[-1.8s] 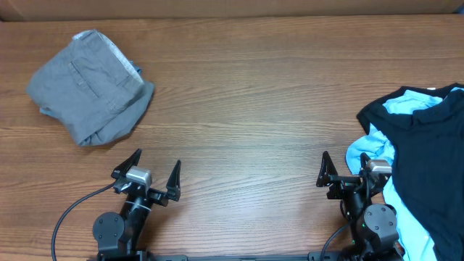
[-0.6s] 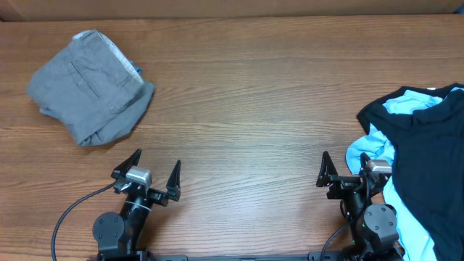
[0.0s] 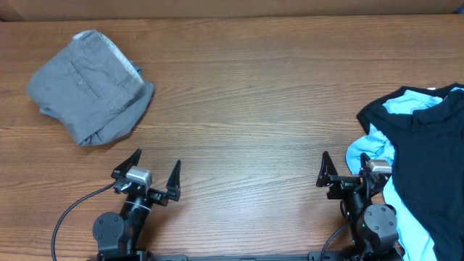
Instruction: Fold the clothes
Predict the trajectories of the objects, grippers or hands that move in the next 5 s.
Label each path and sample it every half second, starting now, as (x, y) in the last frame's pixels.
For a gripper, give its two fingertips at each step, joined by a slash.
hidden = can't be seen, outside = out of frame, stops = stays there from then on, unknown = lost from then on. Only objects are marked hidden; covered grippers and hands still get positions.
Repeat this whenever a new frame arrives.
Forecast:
robot's left gripper: (142, 151)/(178, 161) (142, 151)/(178, 161) (142, 151)/(178, 161) (142, 151)/(178, 161) (142, 151)/(178, 161) (142, 151)/(178, 161) (149, 152)/(183, 163) (158, 150)/(189, 167) (150, 145)/(185, 164) (148, 114)/(180, 113) (151, 117)/(182, 115)
robot's right gripper: (326, 154)/(361, 155) (326, 154)/(361, 155) (326, 154)/(361, 155) (326, 154)/(361, 155) (326, 154)/(361, 155) (326, 154)/(361, 155) (326, 154)/(361, 155) (324, 152)/(359, 152) (317, 162)/(352, 148) (305, 124)/(345, 123) (344, 95)/(369, 109)

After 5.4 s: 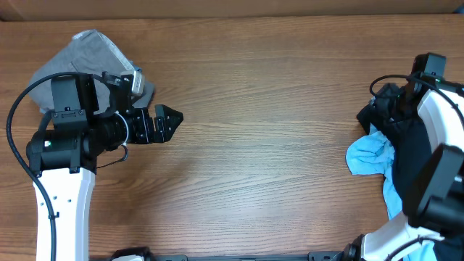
black t-shirt: (433, 167) (433, 167) (433, 160) (418, 147) (343, 144) (304, 149) (304, 149) (304, 149) (281, 144) (242, 137) (236, 137)
robot's left gripper: (149, 118)/(181, 116) (147, 118)/(179, 116) (145, 118)/(178, 116) (134, 108)/(170, 107) (86, 93)/(136, 92) (138, 90)/(180, 98) (214, 105)/(228, 109) (221, 114)/(234, 118) (202, 109)/(202, 109) (145, 105)/(152, 104) (119, 66)/(153, 62)
robot's right gripper: (373, 104)/(389, 119) (375, 111)/(382, 117) (383, 114)/(384, 114) (403, 71)/(403, 71) (224, 145)/(248, 130) (283, 97)/(317, 95) (305, 95)/(339, 99) (305, 98)/(339, 102) (297, 98)/(330, 102) (308, 102)/(339, 112) (322, 105)/(344, 117)

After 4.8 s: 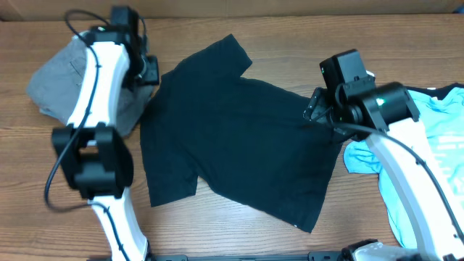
black t-shirt: (236, 137) (236, 137) (235, 136) (238, 131) (252, 120) stops
robot's left gripper: (135, 81)/(155, 78) (117, 79)/(155, 74) (113, 95)/(154, 91) (114, 92)/(154, 88) (108, 98)/(152, 94) (95, 108)/(141, 103) (115, 149)/(152, 140) (149, 192)/(173, 184) (165, 189)/(179, 184) (181, 195)/(183, 194) (167, 176)/(167, 176)
robot's right gripper: (315, 111)/(345, 125) (333, 102)/(353, 116) (345, 110)/(358, 119) (348, 86)/(348, 86) (365, 64)/(375, 72) (377, 60)/(396, 74) (364, 108)/(386, 125) (338, 148)/(356, 165) (334, 160)/(352, 180) (336, 159)/(354, 179) (340, 172)/(352, 188)

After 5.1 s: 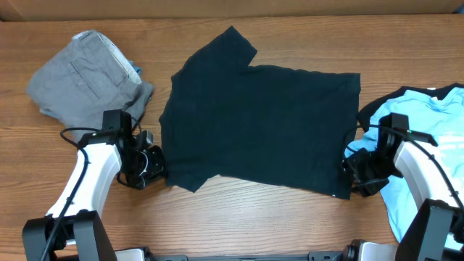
robot's left gripper: (167, 175)/(167, 175) (164, 176)/(165, 176) (164, 176)/(165, 176) (164, 176)/(165, 176) (164, 177)/(165, 176) (163, 178)/(166, 176) (160, 176)/(160, 176) (148, 180)/(148, 180) (146, 170)/(146, 169) (145, 148)/(146, 148) (161, 154)/(165, 152)
robot's right gripper: (340, 175)/(351, 190) (340, 191)/(345, 200) (336, 189)/(345, 202) (333, 189)/(343, 205) (334, 190)/(345, 207) (333, 201)/(342, 217) (336, 204)/(336, 204) (341, 204)/(341, 204) (342, 190)/(342, 190) (342, 166)/(342, 166) (336, 158)/(336, 158)

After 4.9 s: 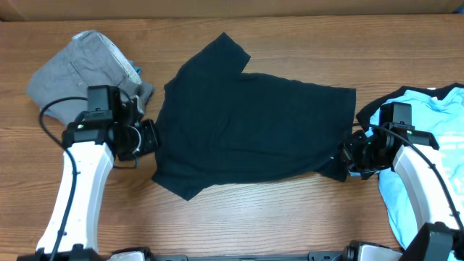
black t-shirt: (245, 124) (245, 124) (245, 124) (245, 124) (245, 125) (246, 126) (246, 119) (249, 114) (250, 111) stops
robot's left gripper: (158, 144)/(161, 143) (157, 190)/(176, 182) (161, 194)/(171, 189) (159, 187)/(172, 181) (166, 189)/(166, 189) (154, 188)/(154, 188) (152, 158)/(152, 158) (165, 130)/(165, 130) (174, 111)/(176, 110) (174, 124)/(187, 118) (176, 139)/(190, 132)
robot's right gripper: (337, 158)/(337, 158) (335, 164)/(335, 164) (335, 164)/(335, 165) (335, 164)/(335, 164) (335, 164)/(335, 164) (335, 178)/(335, 178) (338, 171)/(338, 171) (336, 150)/(336, 150) (339, 136)/(339, 136) stops

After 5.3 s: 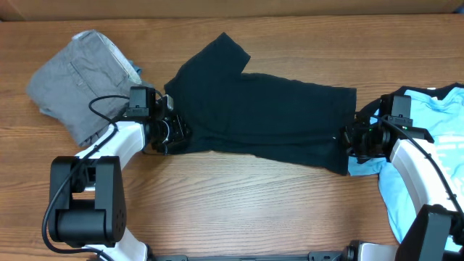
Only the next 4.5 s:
black t-shirt: (252, 110) (252, 110) (251, 110) (251, 110) (252, 110) (252, 110) (251, 111) (239, 115) (231, 118) (233, 120)
robot's left gripper: (182, 136)/(192, 132) (184, 142)/(188, 140) (185, 131)/(186, 131) (188, 107)/(188, 107) (183, 117)/(195, 112) (154, 141)/(171, 134) (162, 150)/(169, 148) (138, 145)/(138, 145) stops
robot's right gripper: (339, 139)/(339, 139) (339, 140)/(339, 141) (340, 139)/(340, 139) (344, 135)/(344, 135) (342, 129)/(351, 144) (336, 148)/(348, 163) (336, 150)/(348, 166) (337, 162)/(349, 178) (318, 176)/(330, 189) (323, 185)/(323, 185)

